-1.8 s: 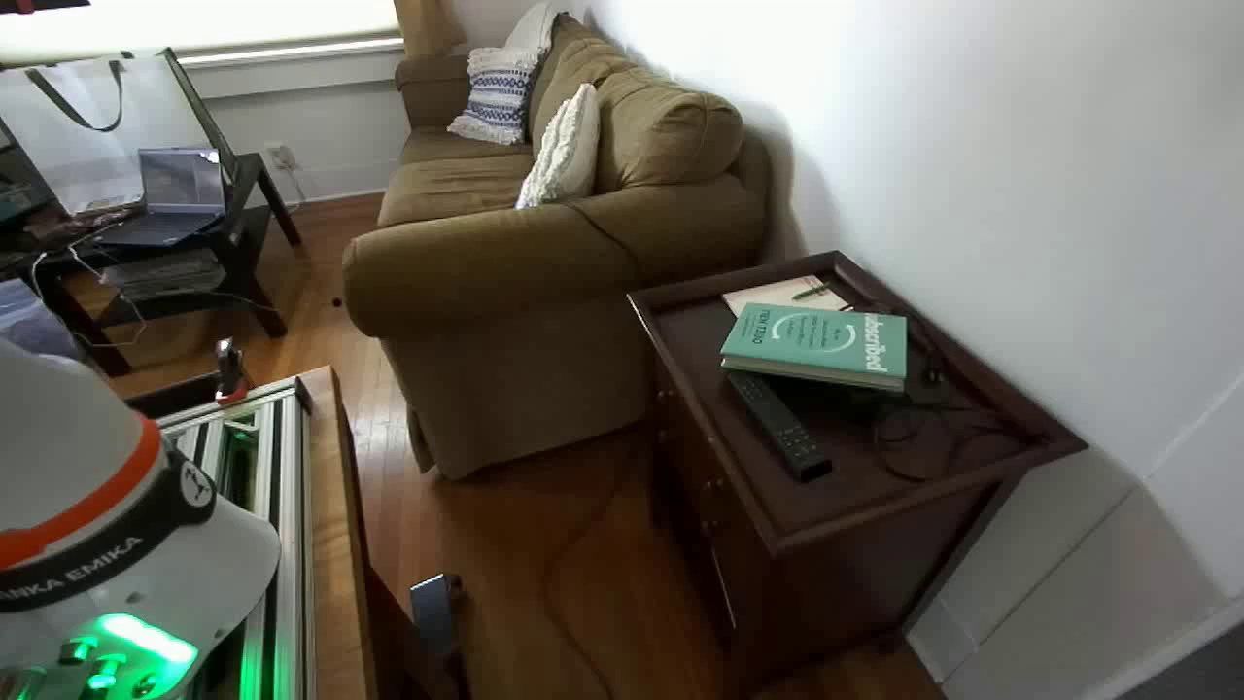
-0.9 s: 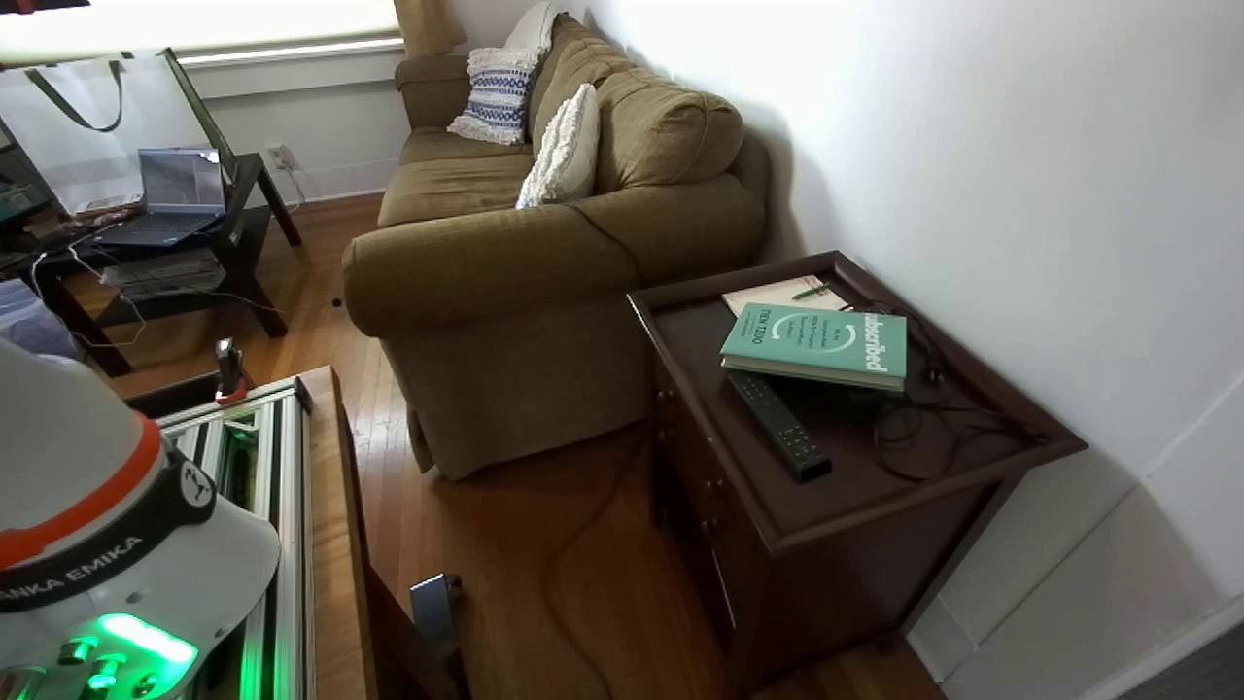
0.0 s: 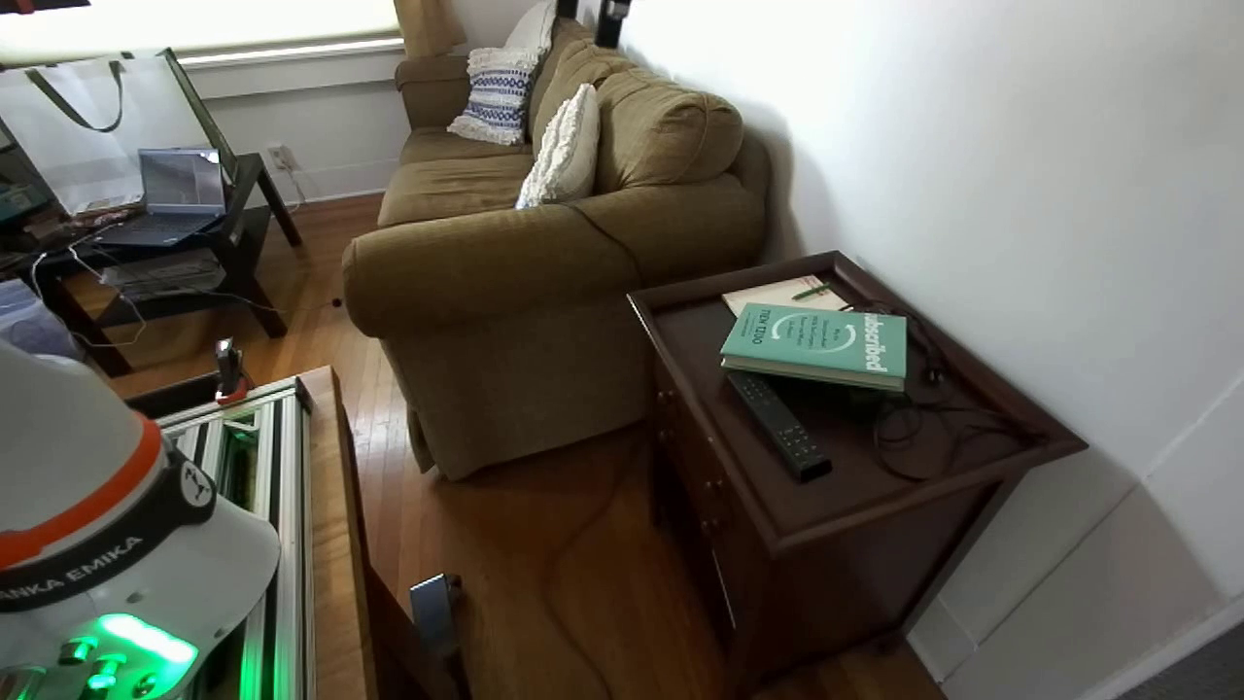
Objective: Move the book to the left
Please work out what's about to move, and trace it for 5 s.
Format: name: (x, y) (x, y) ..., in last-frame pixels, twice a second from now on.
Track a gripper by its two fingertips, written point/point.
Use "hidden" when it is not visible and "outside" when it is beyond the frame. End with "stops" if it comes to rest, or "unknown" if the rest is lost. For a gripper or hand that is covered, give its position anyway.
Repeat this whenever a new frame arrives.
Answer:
gripper: (610, 50)/(572, 22) (678, 189)/(658, 127) (674, 300)/(673, 231) (675, 302)/(674, 233) (697, 326)/(707, 259) (731, 342)/(745, 279) (764, 373)/(770, 311) (786, 374)/(791, 313) (797, 380)/(802, 319) (799, 382)/(809, 323) (803, 366)/(812, 339)

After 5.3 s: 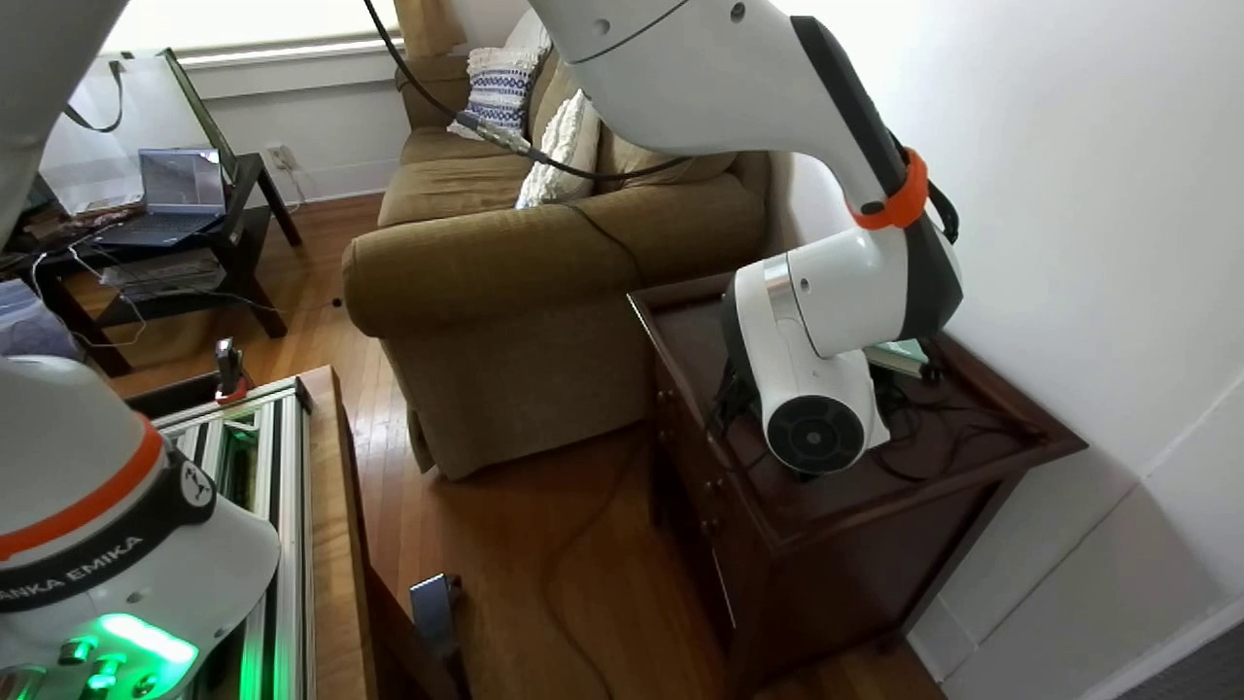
green hardcover book: (838, 327) (821, 279) (754, 217) (725, 215) (746, 234) (753, 244) (765, 254) (787, 270) (788, 277) (791, 282) (793, 288)
gripper: (819, 344)/(826, 325) (817, 289)/(823, 269) (750, 229)/(751, 208) (723, 231)/(721, 212) (749, 245)/(744, 227) (754, 250)/(749, 233) (772, 255)/(767, 238) (796, 271)/(790, 254) (797, 275)/(792, 259) (807, 286)/(796, 252) (820, 292)/(801, 242)

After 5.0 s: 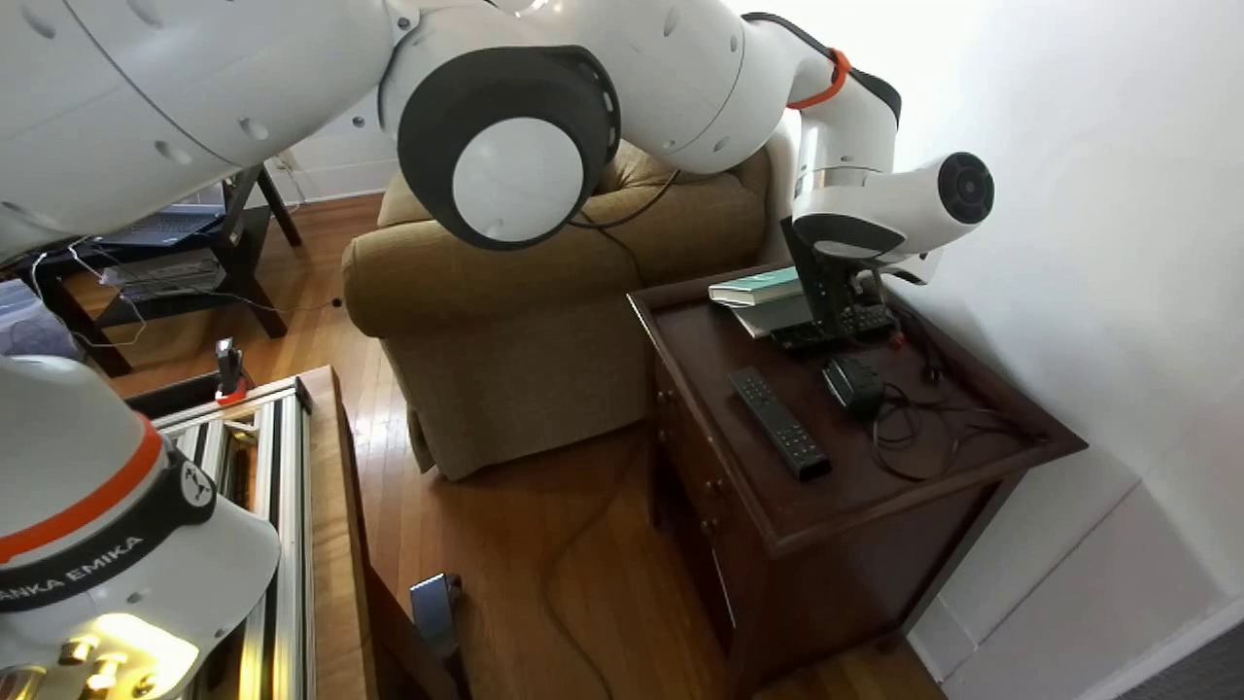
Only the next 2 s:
gripper: (820, 292)/(801, 242) (865, 284)/(836, 238) (910, 292)/(866, 253) (873, 310)/(822, 268) (851, 278)/(802, 232)

